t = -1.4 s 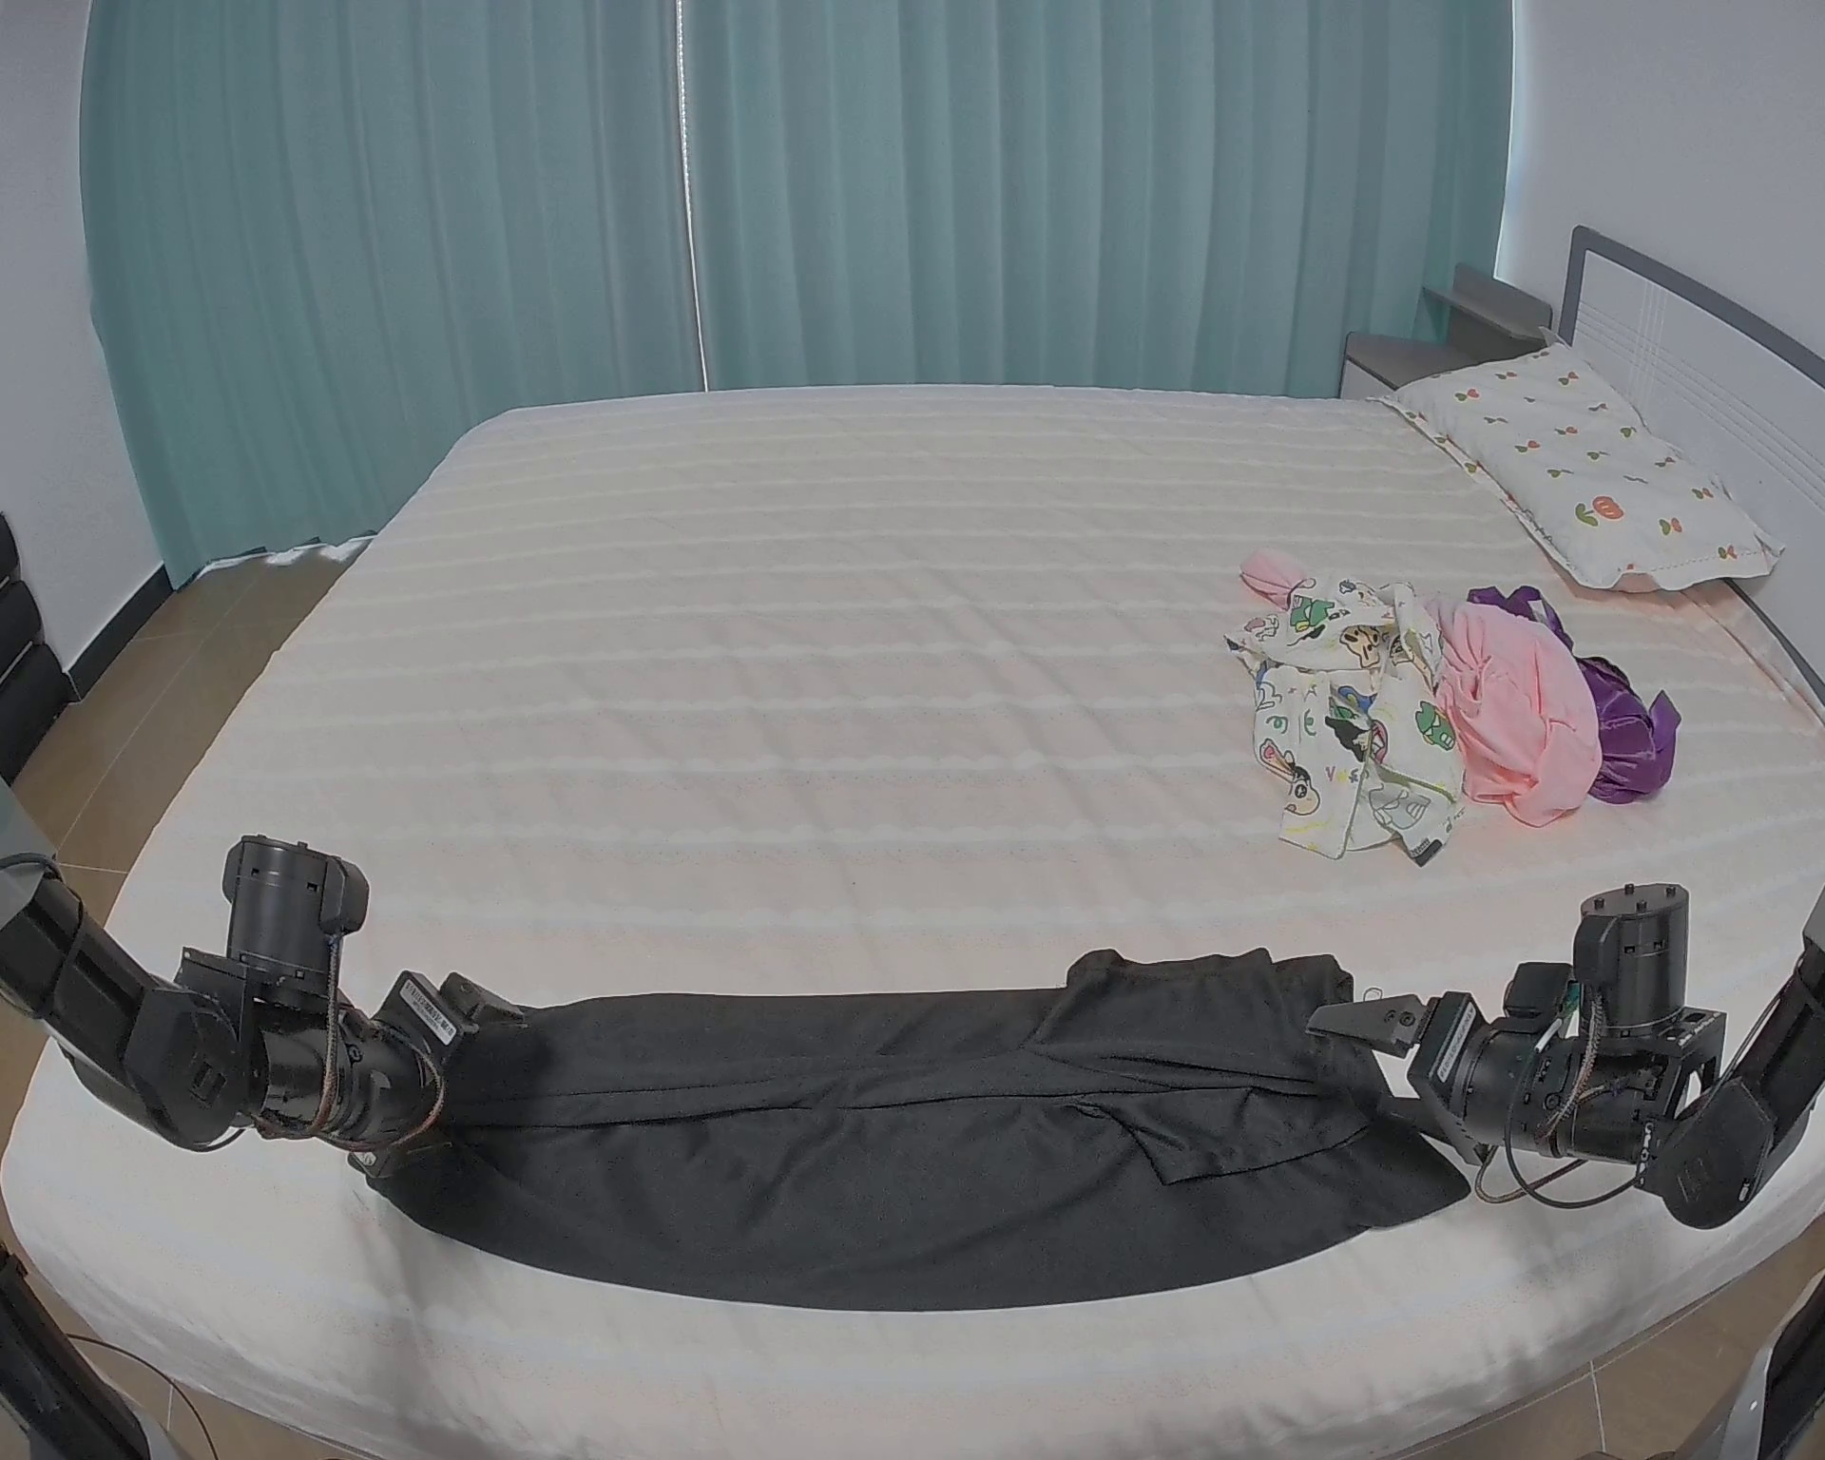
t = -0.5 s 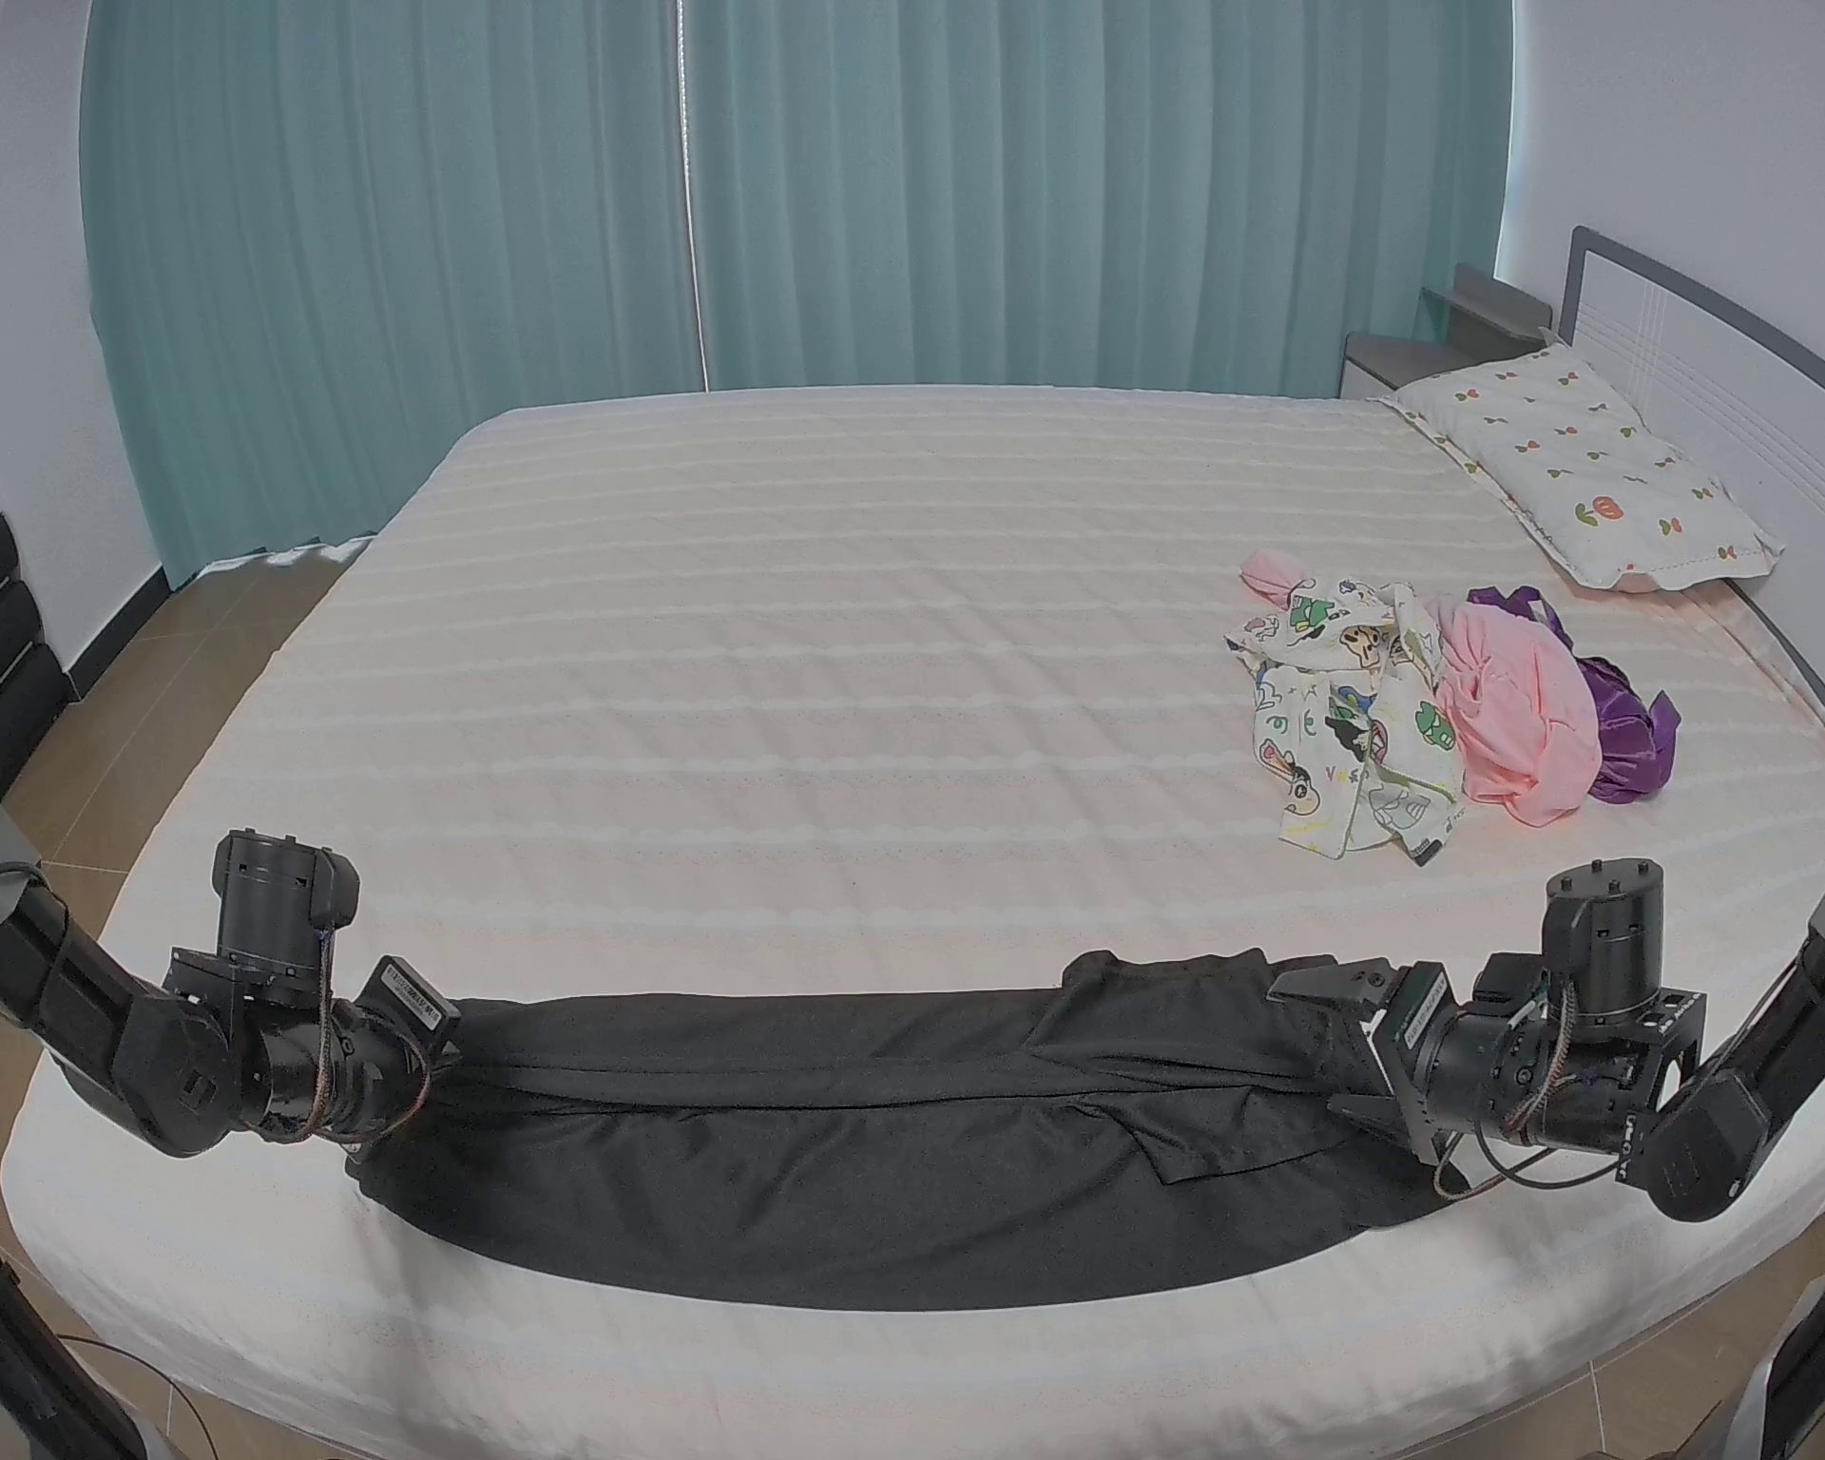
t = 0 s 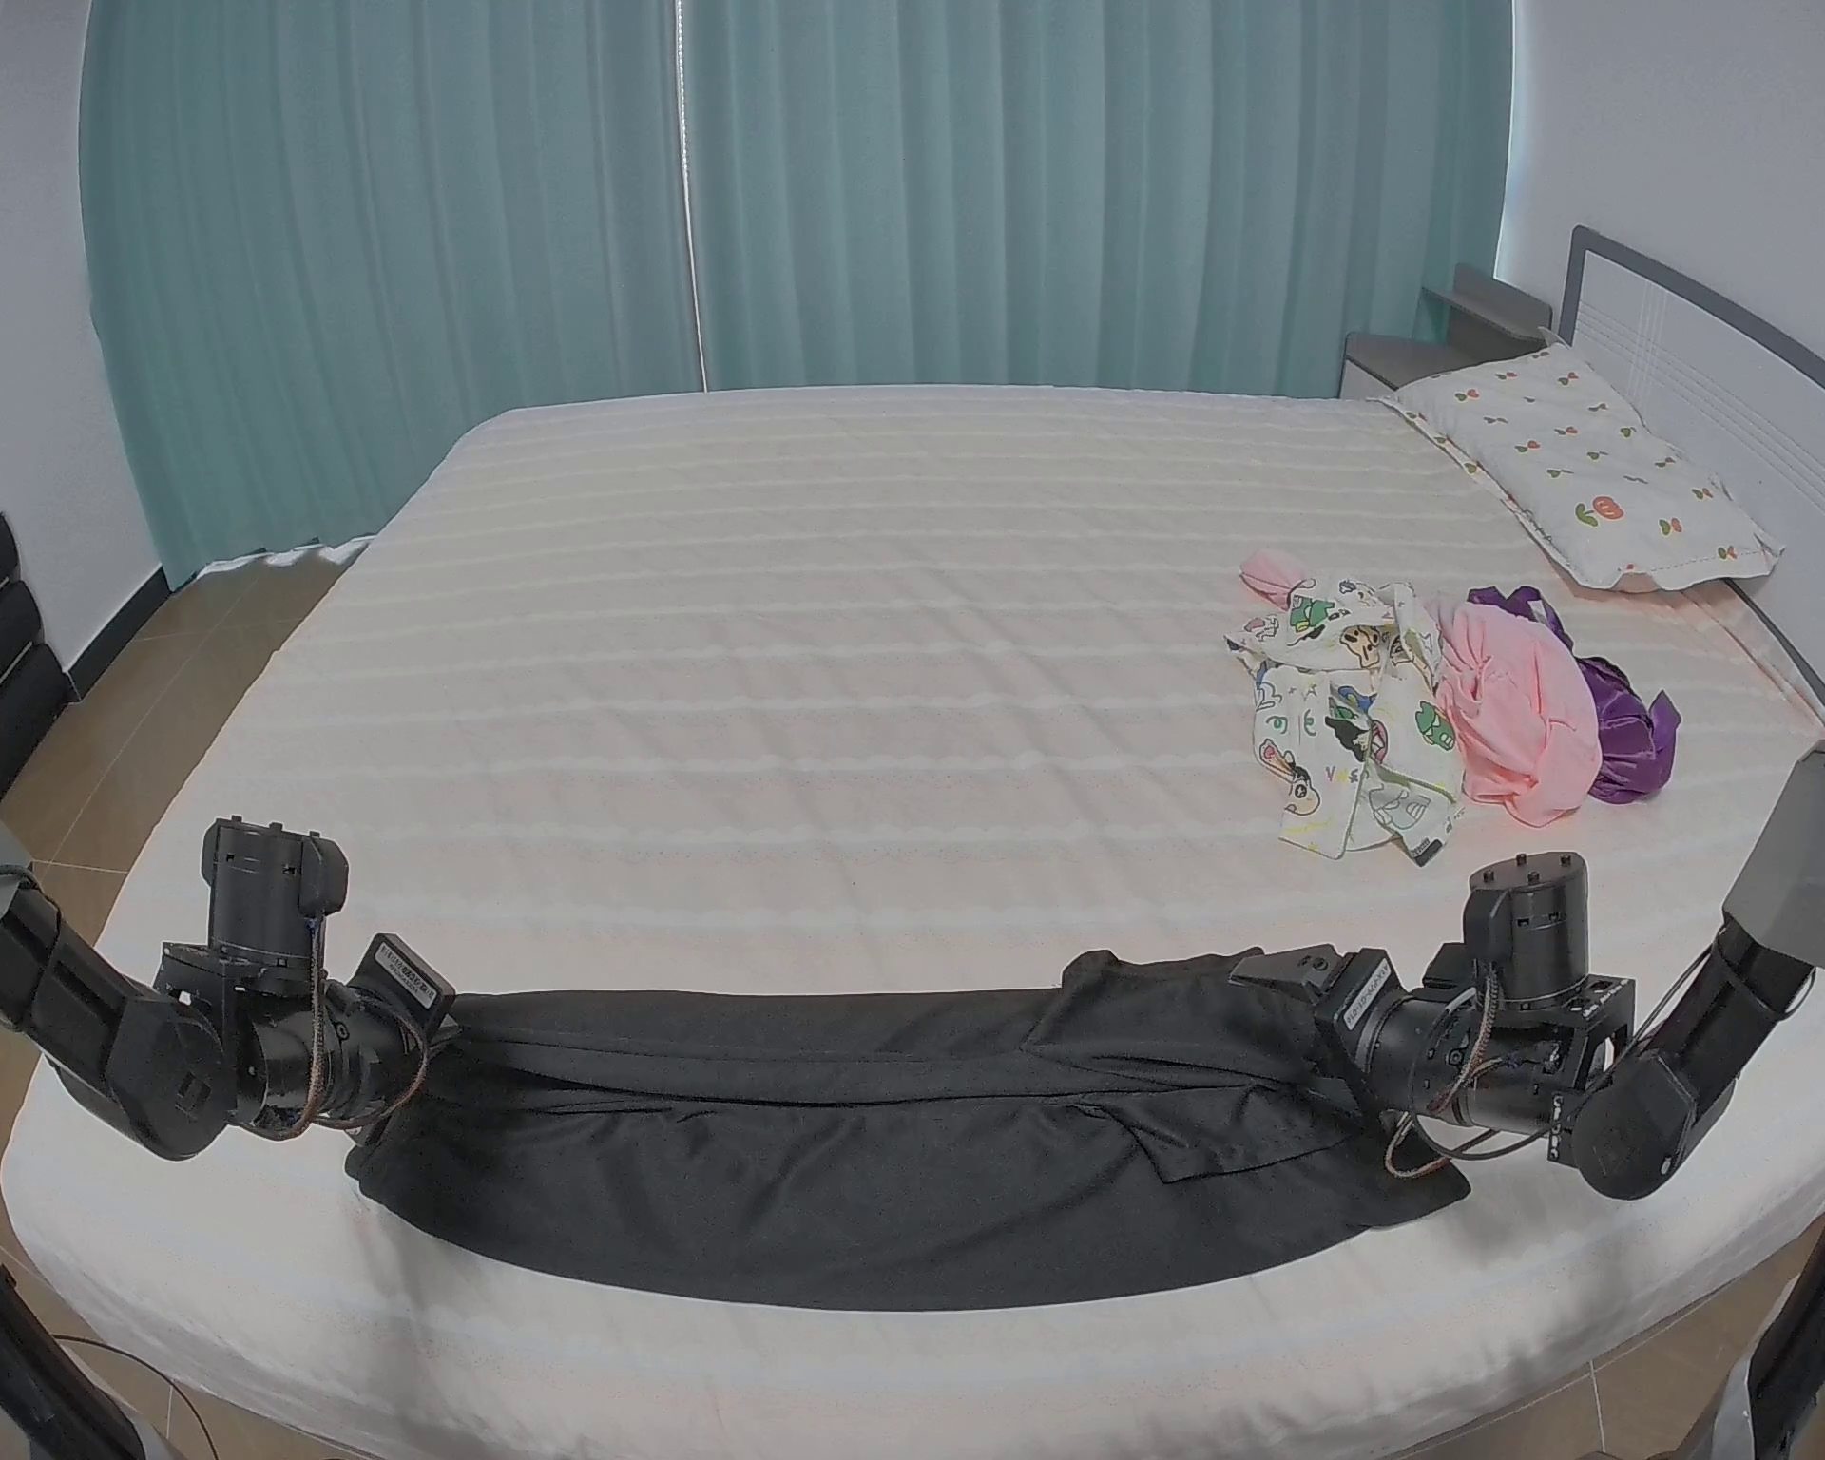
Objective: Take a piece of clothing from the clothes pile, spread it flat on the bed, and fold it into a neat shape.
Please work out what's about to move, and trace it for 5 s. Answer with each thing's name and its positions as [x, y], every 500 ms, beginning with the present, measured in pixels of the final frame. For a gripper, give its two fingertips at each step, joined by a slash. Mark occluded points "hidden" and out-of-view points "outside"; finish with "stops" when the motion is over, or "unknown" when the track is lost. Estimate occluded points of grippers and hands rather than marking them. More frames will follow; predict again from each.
black trousers: [912, 1132] [908, 1111] [903, 1090] [898, 1069] [905, 1101] [911, 1127] stops
robot's left gripper: [449, 1033]/[453, 1026] [450, 1033]/[454, 1026] [448, 975]/[452, 968] [439, 872]/[442, 864] [445, 926]/[449, 919] [453, 1049]/[458, 1044] [429, 1139]/[519, 1057] [391, 1095]/[471, 994] stops
robot's right gripper: [1244, 964]/[1304, 1072] [1293, 1002]/[1296, 1008] [1316, 942]/[1318, 949] [1315, 809]/[1317, 816] [1319, 888]/[1322, 893] [1308, 1009]/[1311, 1013] [1289, 969]/[1353, 1055] [1293, 916]/[1354, 1008] [1277, 934]/[1348, 1016] [1266, 898]/[1333, 981] [1327, 943]/[1330, 948]

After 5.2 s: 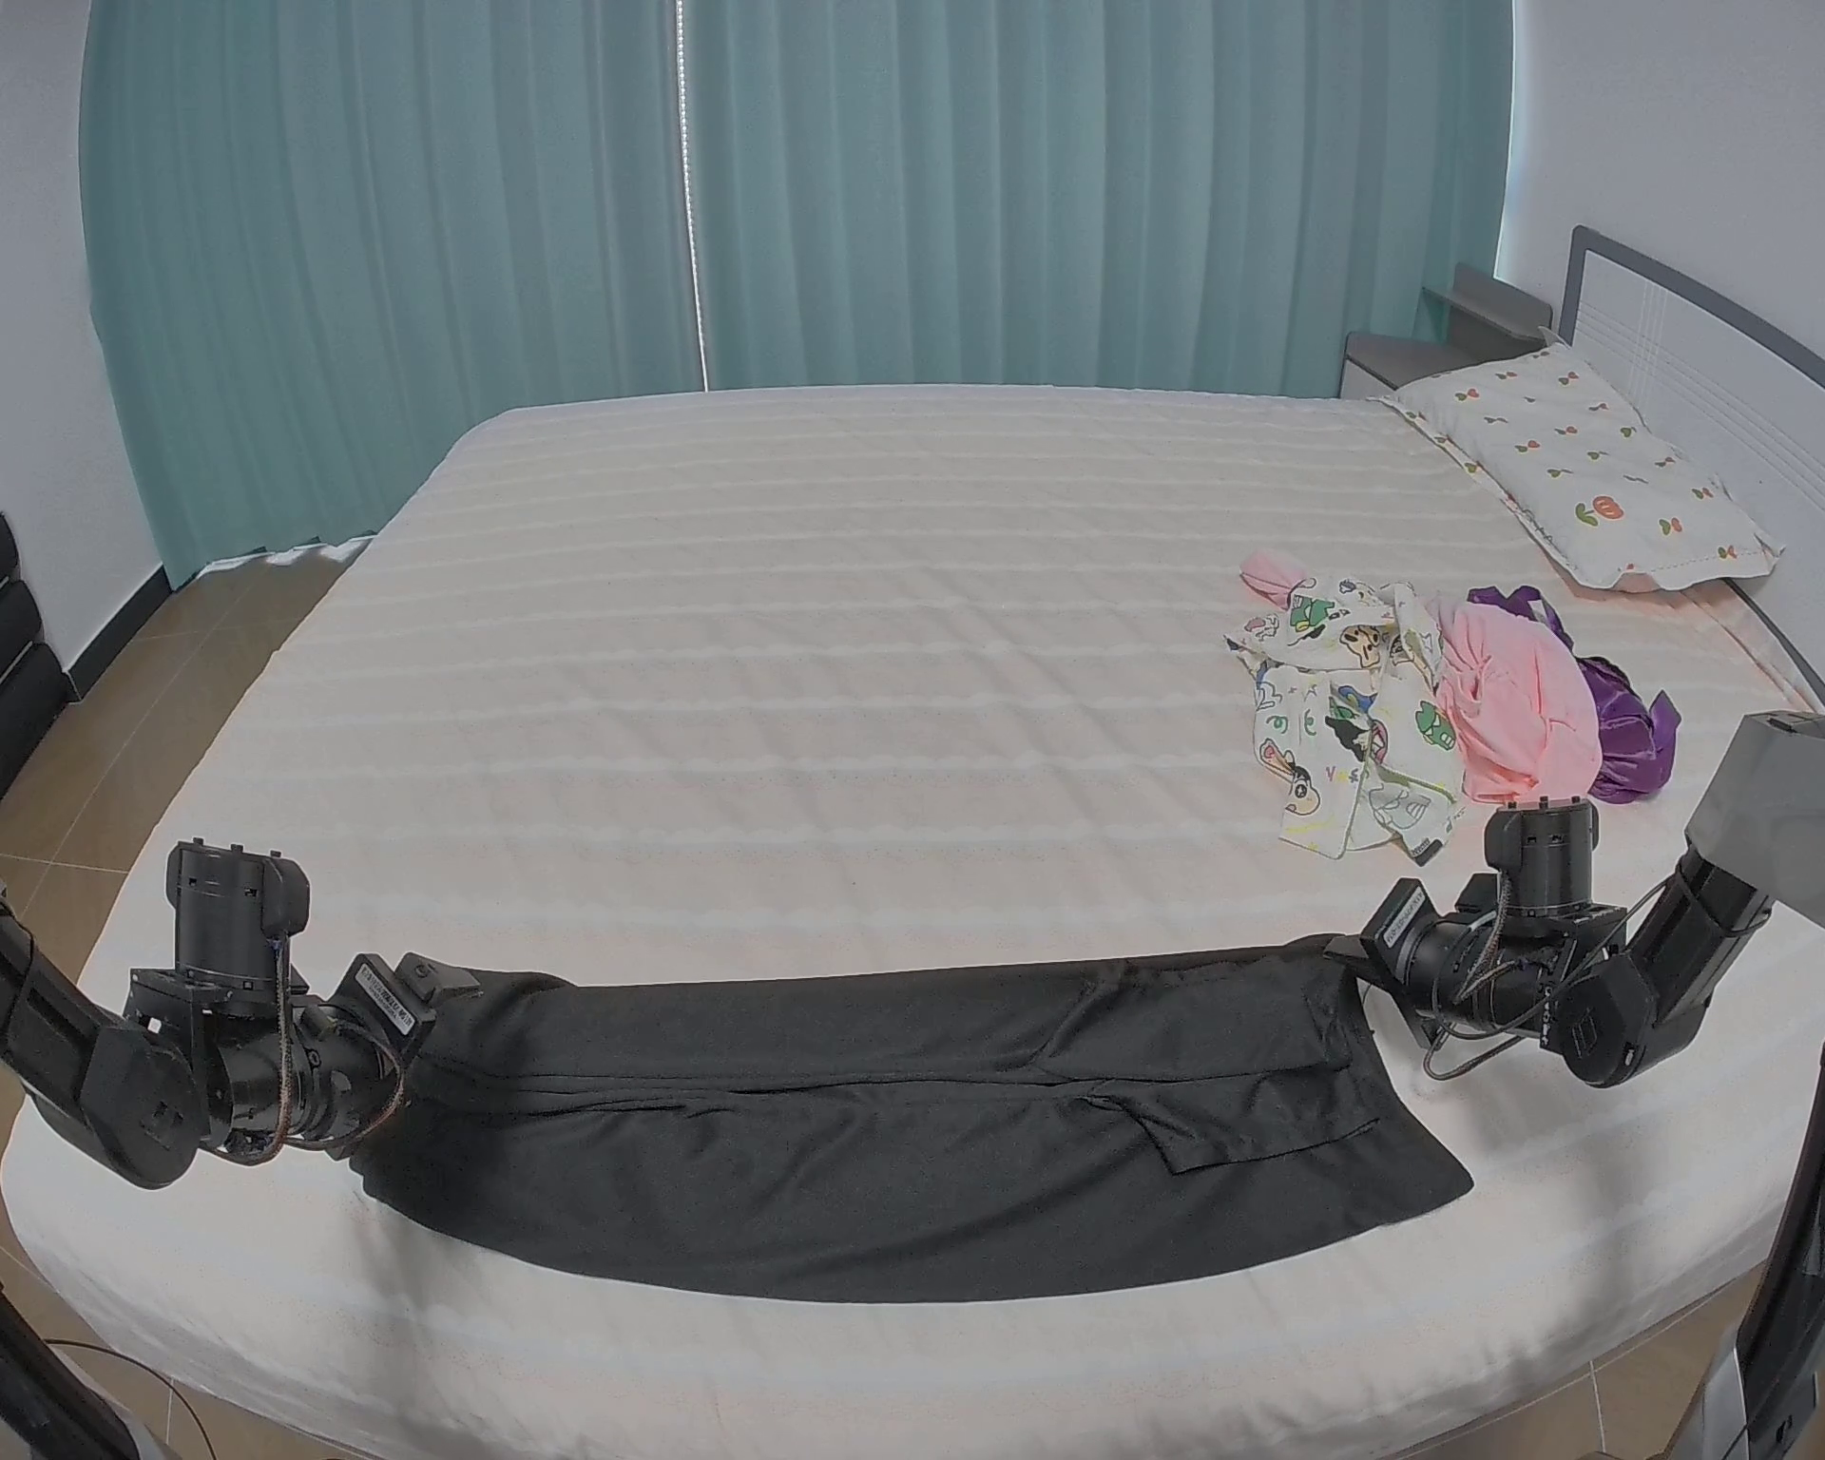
robot's left gripper: [400, 1096]/[472, 988] [372, 1085]/[446, 982] [327, 1144]/[407, 1066] [356, 1172]/[439, 1101] [372, 1193]/[378, 1189] [340, 1237]/[385, 1209] [299, 1094]/[390, 1012] [372, 1004]/[456, 917] [431, 996]/[437, 989] [417, 976]/[421, 971] [400, 988]/[425, 953]
robot's right gripper: [1338, 939]/[1340, 944] [1335, 882]/[1389, 980] [1377, 935]/[1429, 1036] [1378, 944]/[1429, 1044] [1382, 947]/[1429, 1048] [1380, 956]/[1428, 1057] [1380, 960]/[1428, 1061] [1377, 965]/[1424, 1065] stops

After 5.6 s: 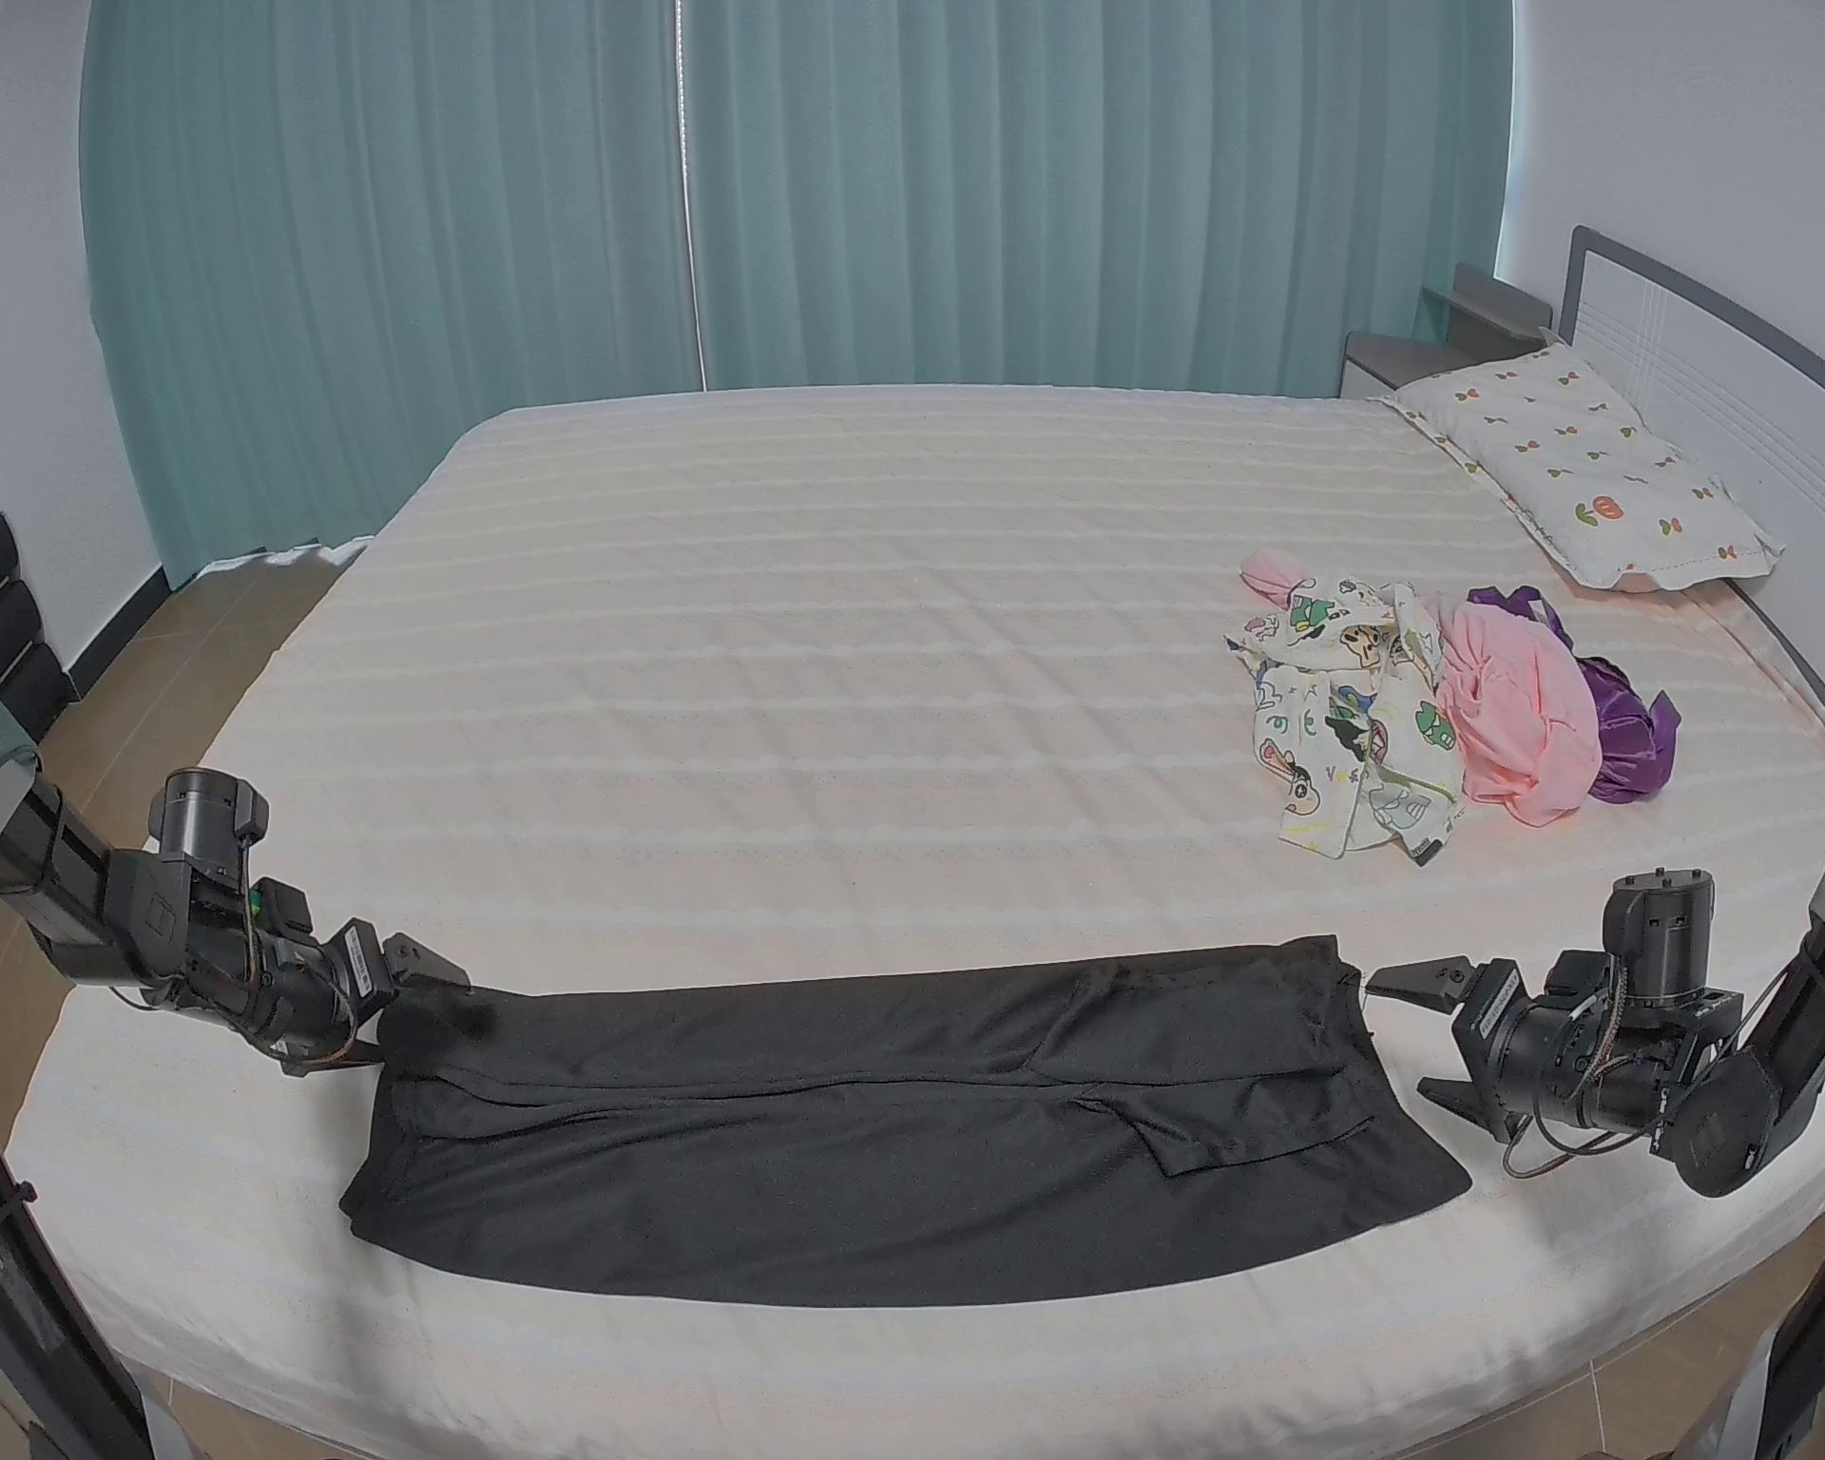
black trousers: [901, 1126] [901, 1126] [901, 1126] [901, 1126] [901, 1126] [900, 1127] [882, 1131] [855, 1136] [835, 1136] [801, 1131] [740, 1130]
robot's left gripper: [383, 1052]/[467, 984] [395, 1077]/[481, 1028] [389, 1075]/[469, 1032] [384, 1072]/[456, 1024] [393, 1076]/[462, 1033] [412, 1088]/[452, 1067] [411, 1073]/[416, 1070] [350, 1046]/[355, 1042] [384, 1038]/[390, 1032] [494, 1035]/[503, 1029] [679, 1001]/[689, 993]

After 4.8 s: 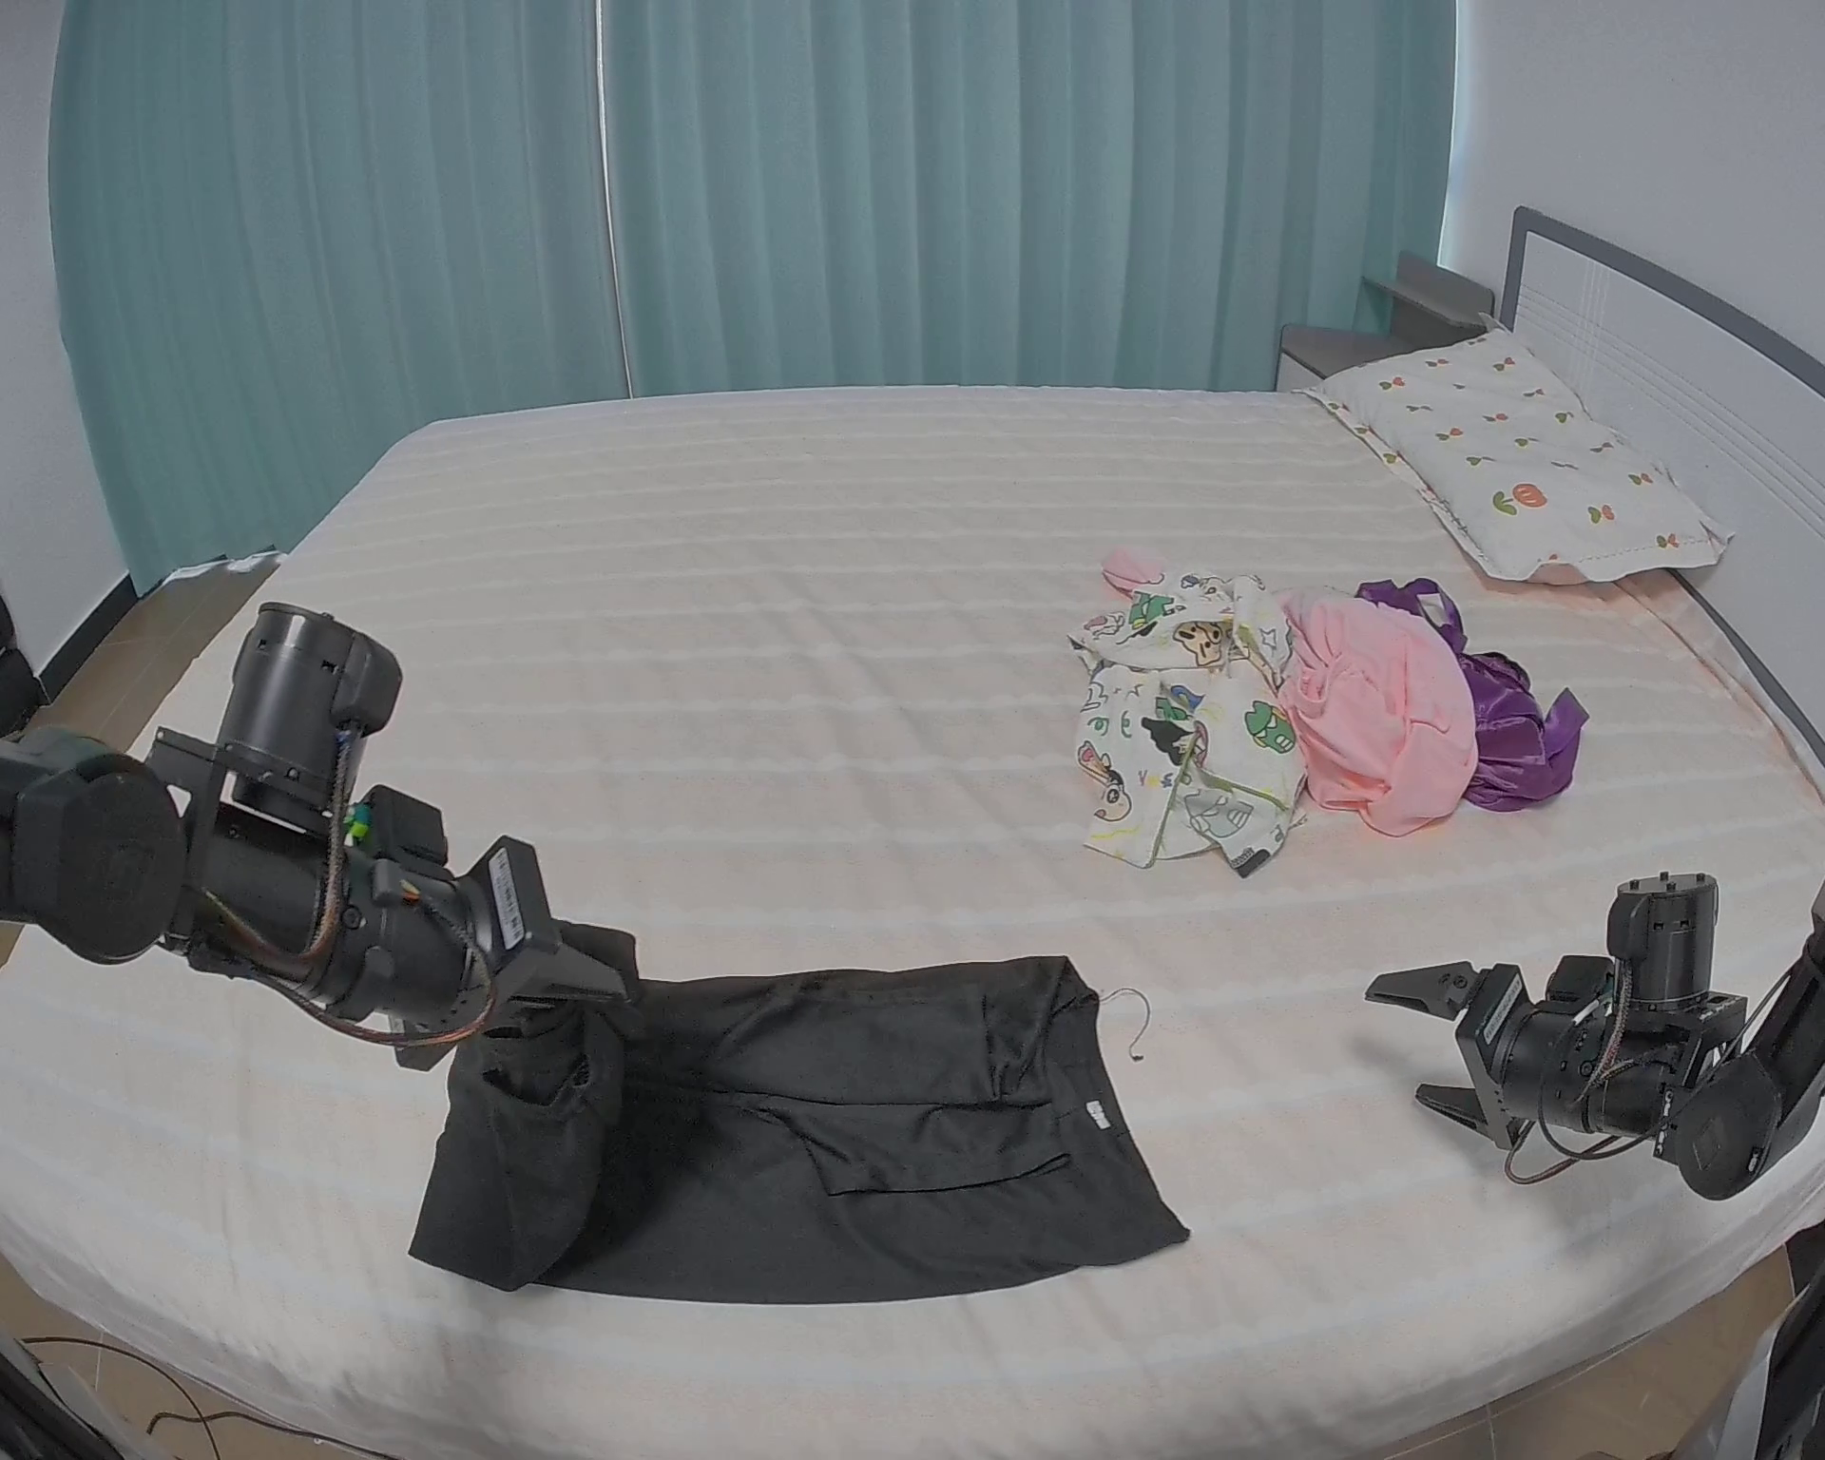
black trousers: [781, 1129] [679, 1132] [636, 1146] [648, 1124] [660, 1101] [664, 1092] [783, 1098] [885, 1111] [921, 1120] stops
robot's left gripper: [609, 1002]/[619, 994] [734, 1000]/[745, 992] [790, 983]/[807, 970] [765, 1012]/[885, 891] [617, 1107]/[725, 985] [542, 1092]/[626, 954] [528, 1100]/[598, 957] [517, 1100]/[583, 955] [518, 1109]/[584, 965] stops
robot's right gripper: [1379, 981]/[1425, 1081] [1380, 978]/[1426, 1079] [1381, 969]/[1425, 1070] [1381, 975]/[1426, 1075] [1361, 979]/[1409, 1077] [1256, 953]/[1329, 1045] [1156, 913]/[1259, 995] [1062, 923]/[1200, 975] [992, 990]/[1143, 1006] [1109, 1042]/[1117, 1042] [1204, 1112]/[1213, 1112]

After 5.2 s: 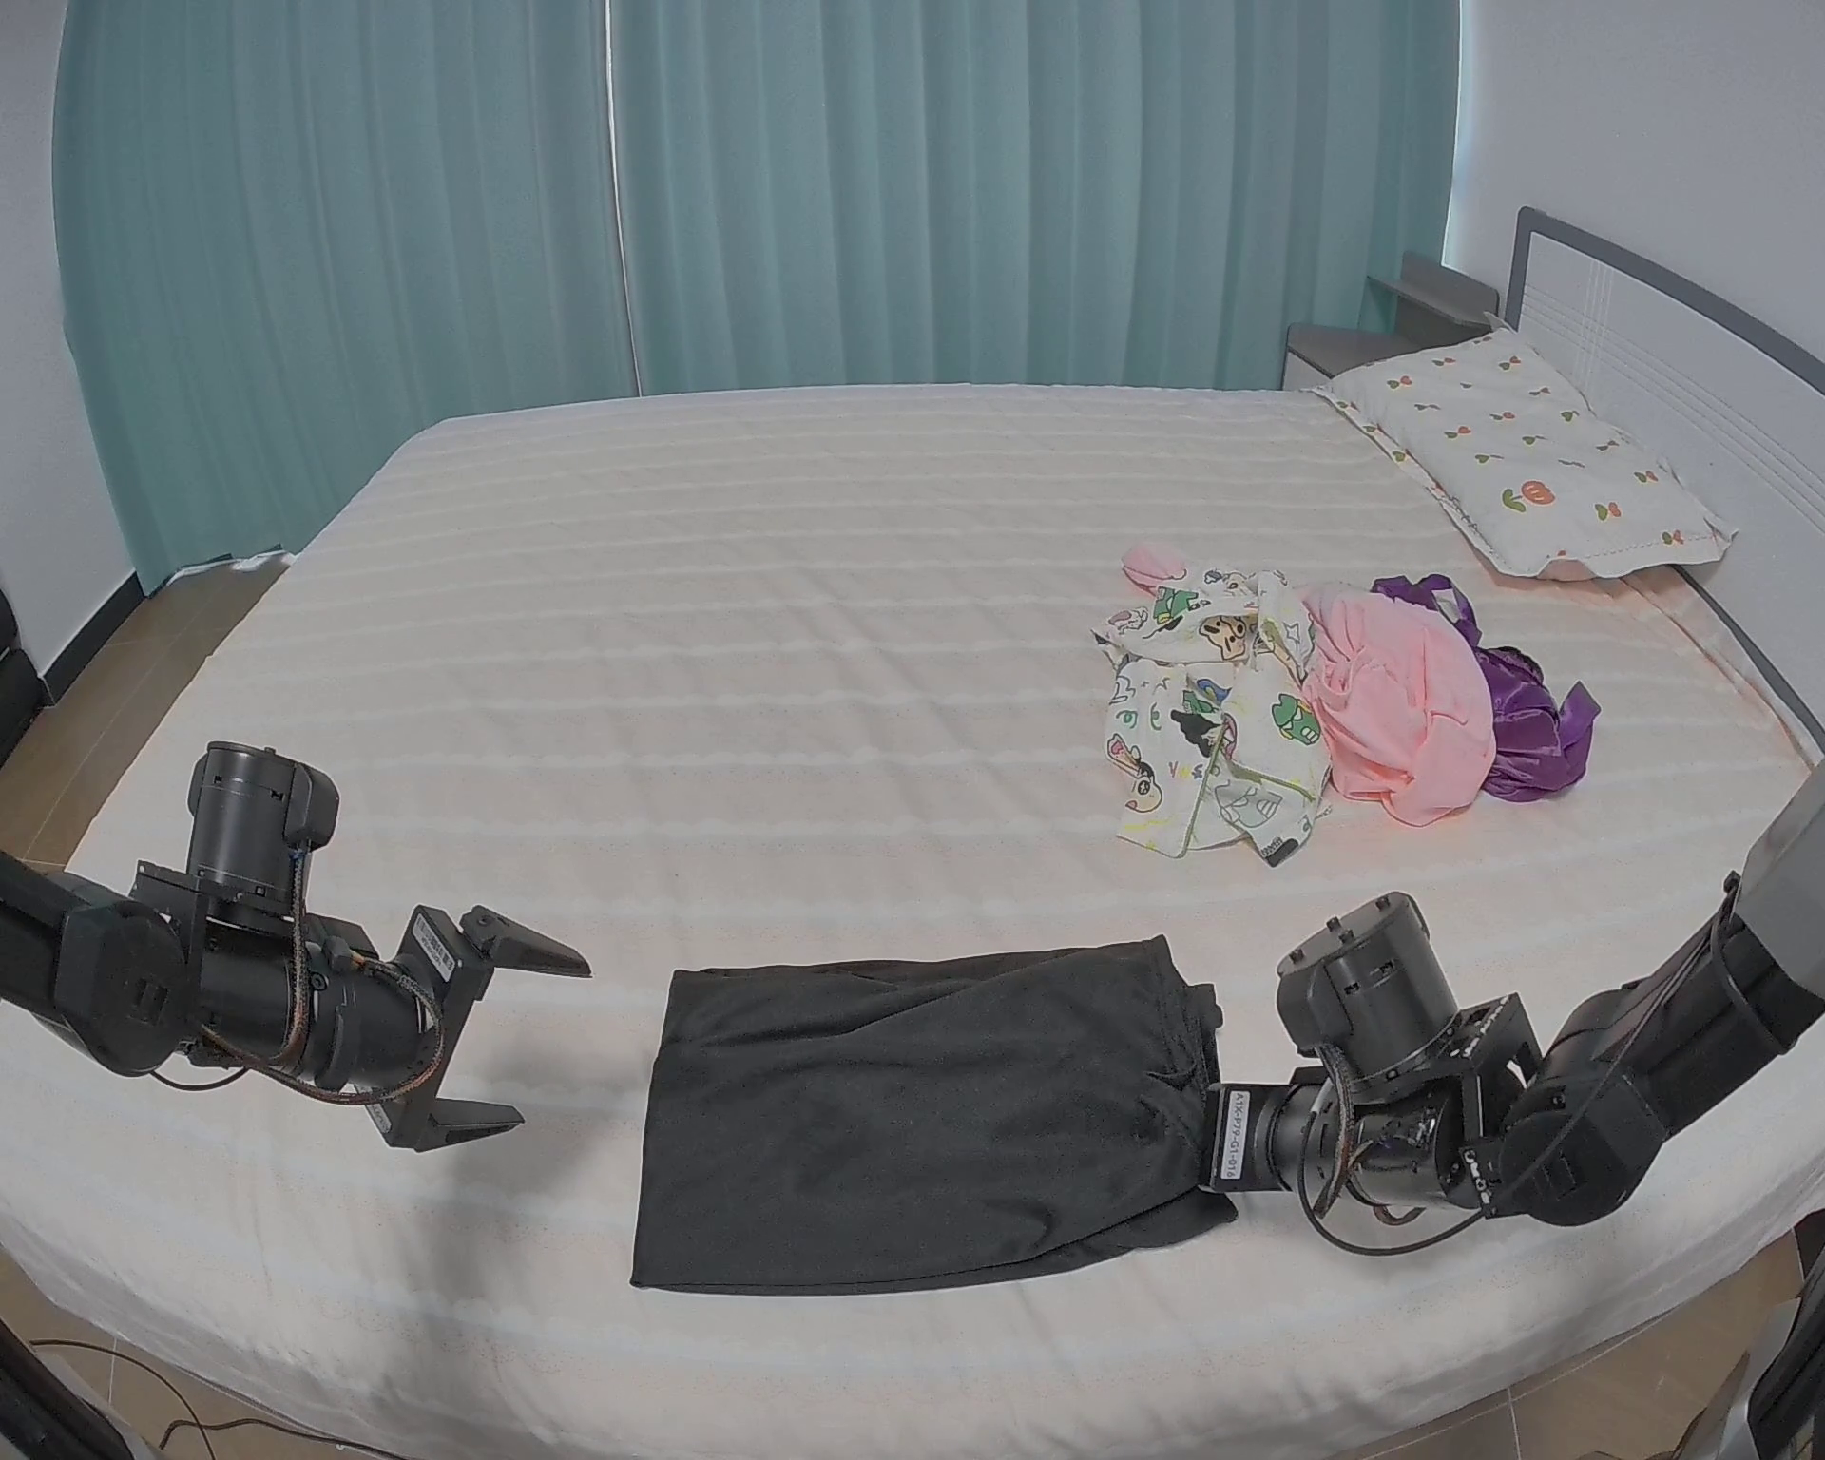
robot's right gripper: [1216, 1122]/[1226, 1122] [1201, 1091]/[1337, 1105] [1124, 1091]/[1267, 1100] [1205, 1185]/[1343, 1181] [1235, 1095]/[1362, 1113] [1145, 917]/[1253, 977] [1118, 907]/[1148, 927] [1171, 888]/[1175, 892] [1198, 885]/[1203, 889] [1166, 899]/[1254, 976] [1178, 1115]/[1277, 1157]

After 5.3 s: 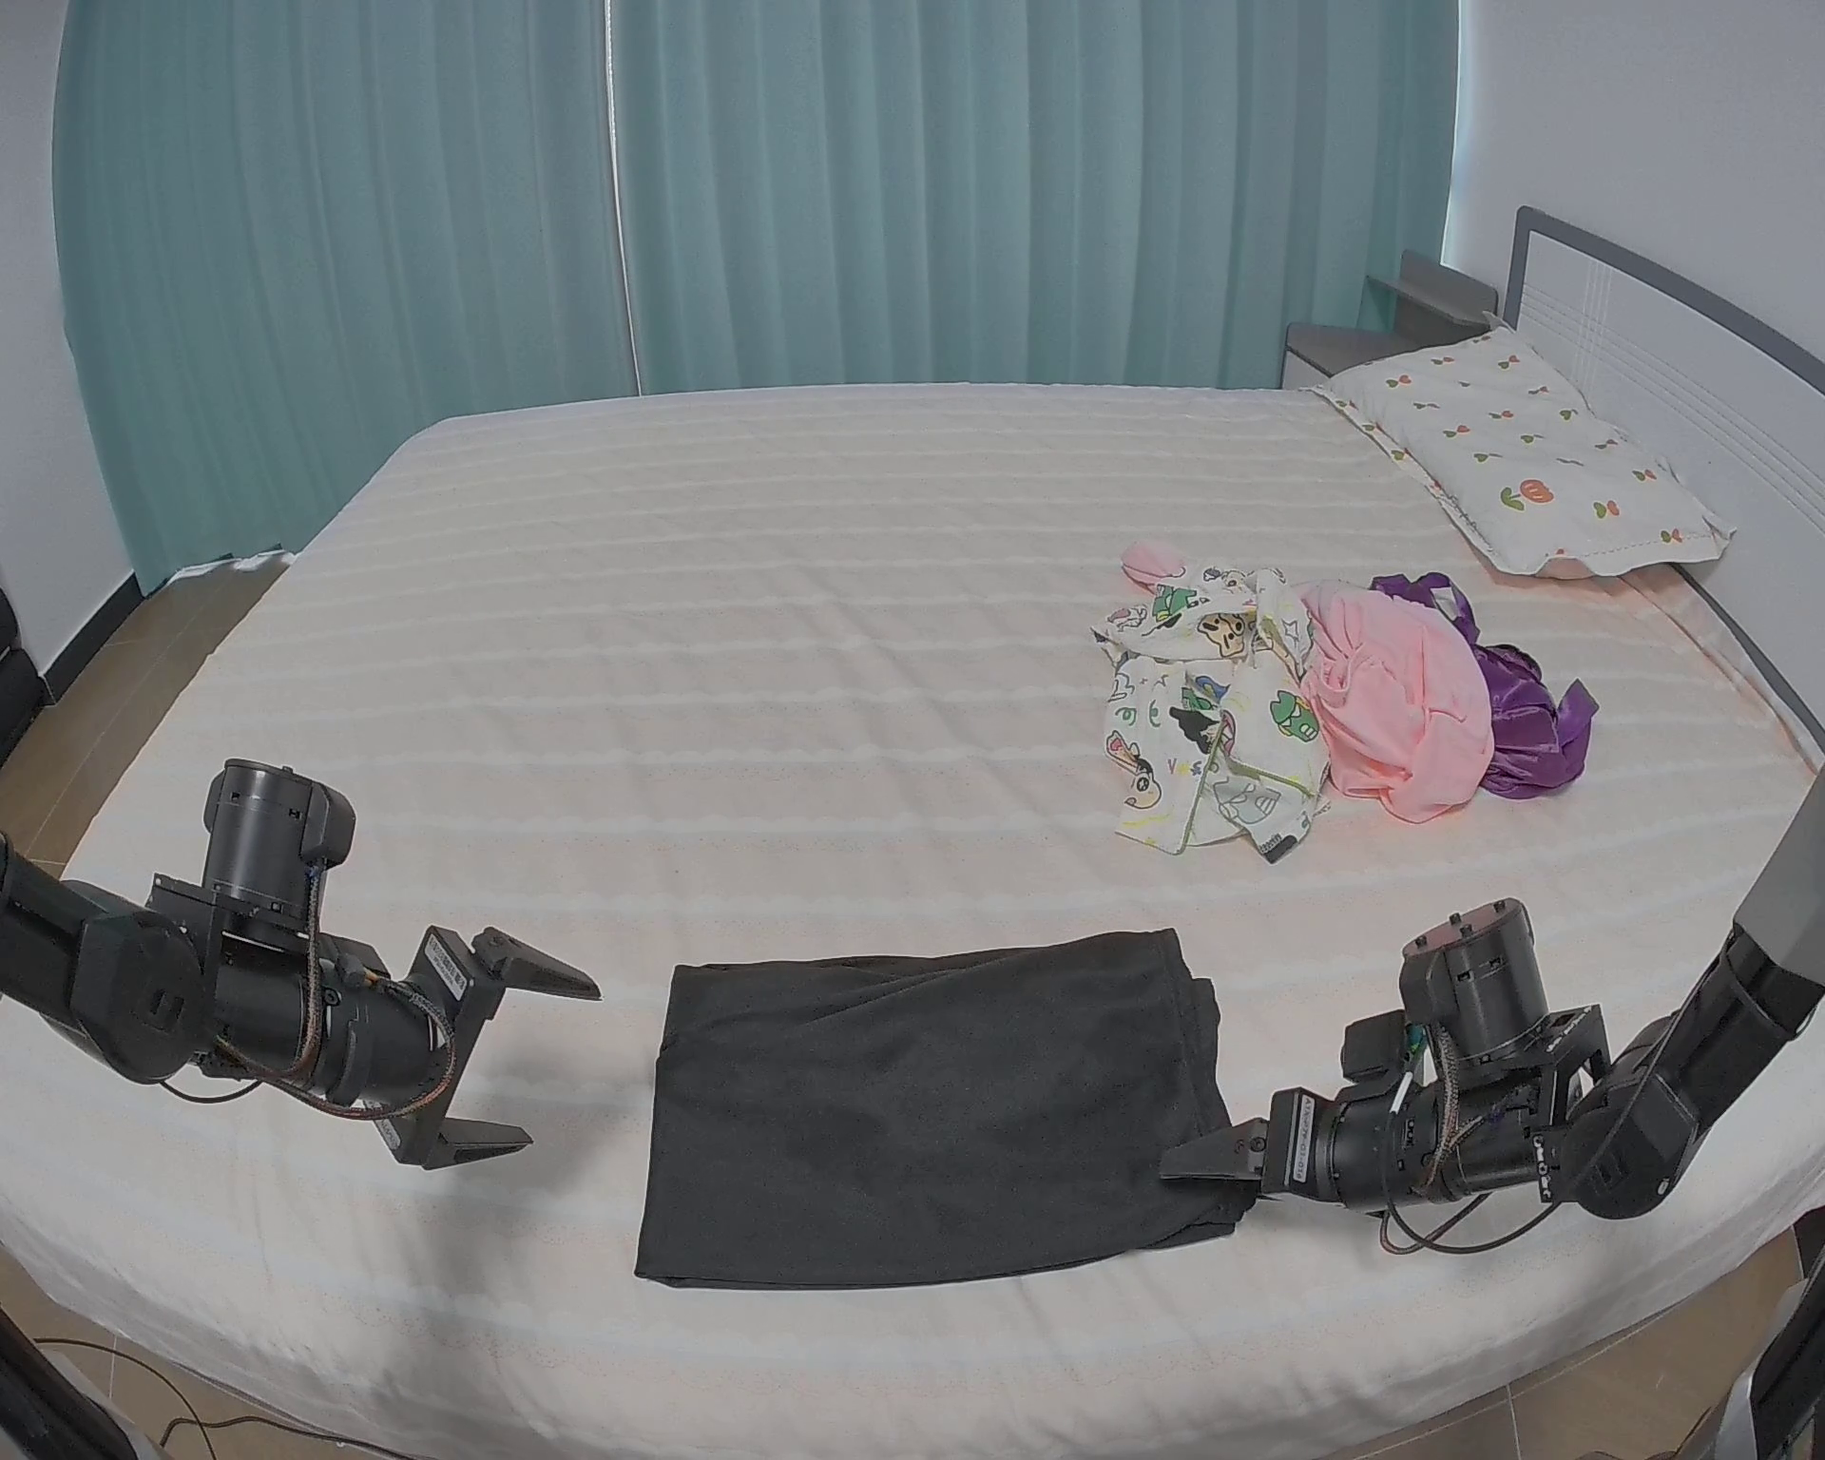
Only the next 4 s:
black trousers: [941, 1112] [950, 1112] [950, 1112] [950, 1112] [950, 1112] [950, 1112] [950, 1112] [964, 1118] [1009, 1115]
robot's left gripper: [529, 1134]/[597, 994] [530, 1134]/[597, 993] [551, 1127]/[634, 1003] [655, 1114]/[760, 1053] [686, 1128]/[793, 1072] [609, 1154]/[709, 1085] [597, 1170]/[690, 1088] [594, 1162]/[681, 1065] [596, 1157]/[682, 1055]
robot's right gripper: [1166, 1152]/[1244, 1177] [1231, 1199]/[1237, 1200] [1227, 1135]/[1322, 1173] [1287, 1105]/[1368, 1160] [1254, 1071]/[1334, 1127] [1116, 1018]/[1202, 1059] [1042, 1058]/[1128, 1077] [1112, 1074]/[1121, 1077] [1164, 1064]/[1172, 1068]

